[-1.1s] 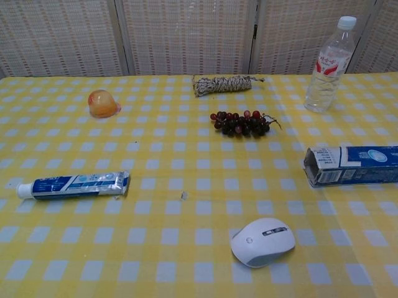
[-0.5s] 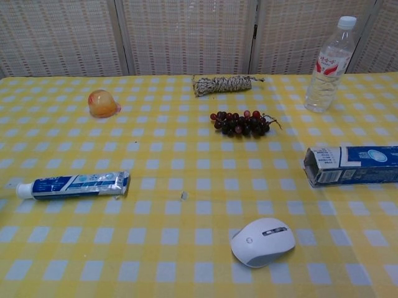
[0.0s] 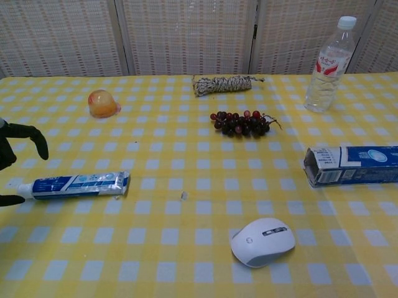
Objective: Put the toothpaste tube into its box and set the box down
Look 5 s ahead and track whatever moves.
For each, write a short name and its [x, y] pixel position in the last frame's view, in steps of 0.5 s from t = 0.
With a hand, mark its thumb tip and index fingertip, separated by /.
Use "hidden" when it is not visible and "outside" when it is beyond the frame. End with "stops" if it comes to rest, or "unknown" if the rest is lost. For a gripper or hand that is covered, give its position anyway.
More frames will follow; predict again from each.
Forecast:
blue and white toothpaste tube: [75, 186] [75, 186] [75, 185] [78, 180] [86, 154] [87, 93] [83, 90] [80, 94] [77, 90] [76, 74] [111, 37]
blue toothpaste box: [364, 165] [364, 165] [364, 165] [364, 165] [364, 165] [364, 165] [364, 165] [364, 165] [362, 162] [358, 145] [331, 123]
left robot hand: [24, 200]/[46, 159] [72, 199]/[88, 165] [87, 197]/[99, 167] [94, 192]/[99, 168] [101, 163]/[100, 137] [97, 105]/[85, 70] [93, 98]/[82, 64] [90, 102]/[79, 70] [88, 99]/[76, 67] [88, 83]/[73, 49] [109, 35]/[94, 14]
right robot hand: outside outside outside outside outside outside [397, 181]/[354, 120] [392, 184]/[361, 144] [379, 177]/[361, 145] [370, 164]/[361, 128] [332, 151]/[337, 106]

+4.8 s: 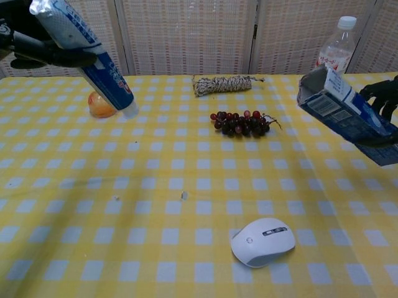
blue and white toothpaste tube: [85, 52] [150, 14] [183, 7] [207, 11] [216, 22] [222, 40] hidden hidden hidden hidden hidden
blue toothpaste box: [353, 117] [298, 133] [270, 127] [247, 119] [234, 108] [232, 97] [233, 97] [256, 96] [312, 122] [336, 157] [325, 175]
left robot hand: [96, 58]/[78, 24] [127, 0]/[118, 0] outside outside [215, 0]/[202, 0] [221, 4]/[210, 0] [219, 3]/[205, 0] [176, 4]/[169, 0] [61, 73]/[89, 0] [39, 97]/[66, 30] [33, 108]/[63, 34]
right robot hand: [355, 143]/[358, 97] [298, 165]/[306, 119] [271, 159]/[280, 114] [246, 153]/[258, 108] [233, 143]/[248, 97] [231, 136]/[247, 88] [234, 136]/[249, 88] [259, 134]/[271, 84] [318, 152]/[318, 102] [341, 180]/[336, 138] [342, 181]/[322, 131]

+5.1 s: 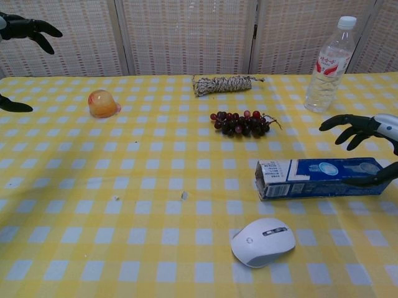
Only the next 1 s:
left robot hand: [32, 110]/[62, 35] [19, 95]/[44, 14] outside
right robot hand: [342, 181]/[320, 129] [361, 155]/[341, 87] outside

